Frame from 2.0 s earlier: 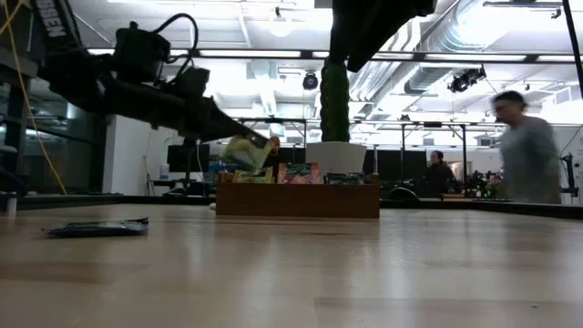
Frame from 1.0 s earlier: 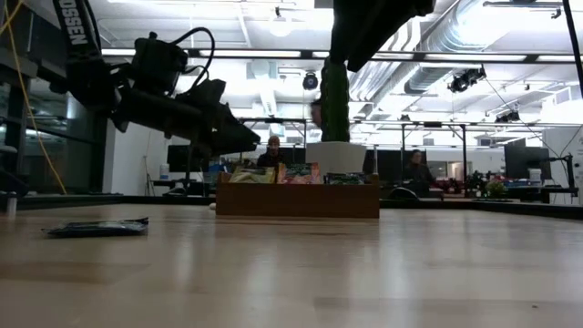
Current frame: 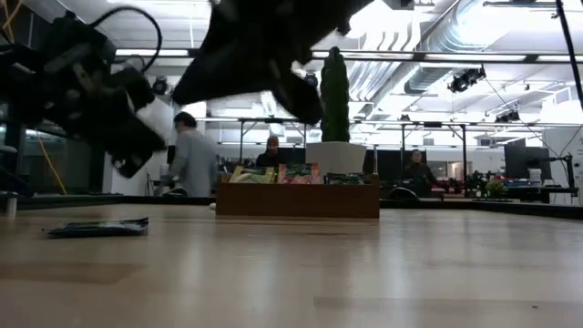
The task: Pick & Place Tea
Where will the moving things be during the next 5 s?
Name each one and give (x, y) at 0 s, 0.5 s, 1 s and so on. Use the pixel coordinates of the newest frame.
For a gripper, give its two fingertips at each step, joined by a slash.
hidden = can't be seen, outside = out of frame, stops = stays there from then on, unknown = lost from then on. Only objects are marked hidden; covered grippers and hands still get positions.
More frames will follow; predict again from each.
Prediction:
dark blue tea packet: (97, 228) (97, 228) (95, 224) (97, 220) (108, 218) (109, 216) (109, 215) (109, 214) (114, 210) (140, 192) (179, 155)
robot's left gripper: (166, 149)/(163, 143) (155, 173)/(152, 167) (153, 179)/(150, 174) (146, 190)/(143, 185) (124, 196)/(123, 189) (112, 208)/(111, 193) (91, 219)/(93, 196) (89, 228)/(93, 207) (97, 222)/(97, 221) (123, 205)/(123, 205) (163, 148)/(163, 148)
robot's right gripper: (176, 98)/(177, 98) (127, 183)/(127, 183) (120, 203)/(120, 203) (123, 233)/(123, 233) (140, 232)/(140, 232) (143, 232)/(143, 232) (137, 226)/(137, 226) (134, 220)/(134, 220) (132, 219)/(132, 219) (158, 150)/(158, 150) (204, 89)/(208, 95)

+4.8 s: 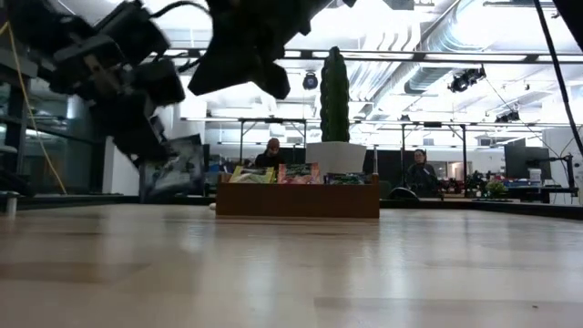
dark blue tea packet: (172, 169) (189, 134) (206, 123) (208, 119) (210, 116) (278, 101) (341, 100) (351, 128) (350, 155) (347, 168) (344, 177)
robot's left gripper: (162, 161)/(162, 161) (181, 124)/(181, 124) (196, 112)/(196, 112) (199, 106)/(199, 106) (199, 108)/(193, 103) (177, 103)/(166, 96) (159, 99)/(150, 89) (176, 76)/(167, 64) (180, 69)/(171, 56) (181, 66)/(173, 51) (181, 66)/(173, 52)
robot's right gripper: (189, 91)/(189, 92) (194, 73)/(207, 94) (201, 85)/(217, 106) (218, 105)/(222, 109) (219, 107)/(219, 107) (270, 110)/(270, 110) (353, 92)/(353, 92) (358, 117)/(358, 117) (353, 141)/(353, 141) (350, 161)/(350, 161) (352, 163)/(354, 167)

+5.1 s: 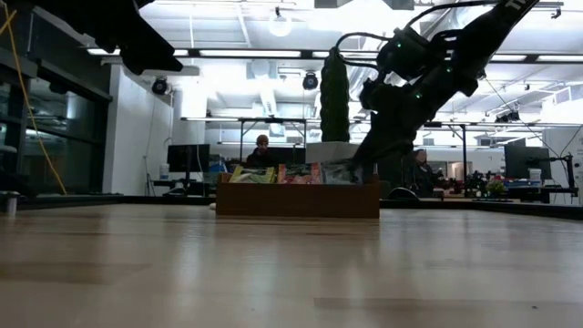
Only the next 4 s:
robot's left gripper: (181, 66)/(174, 52) (173, 57)/(164, 43) (151, 47)/(150, 47) (145, 53)/(145, 53) (149, 58)/(149, 58) (151, 60)/(151, 60) (150, 52)/(150, 52) (150, 82)/(150, 82) (150, 82)/(150, 82)
robot's right gripper: (353, 163)/(355, 168) (375, 129)/(378, 136) (413, 48)/(413, 49) (416, 41)/(416, 41) (437, 57)/(437, 57) (449, 62)/(449, 62) (449, 65)/(449, 66) stops

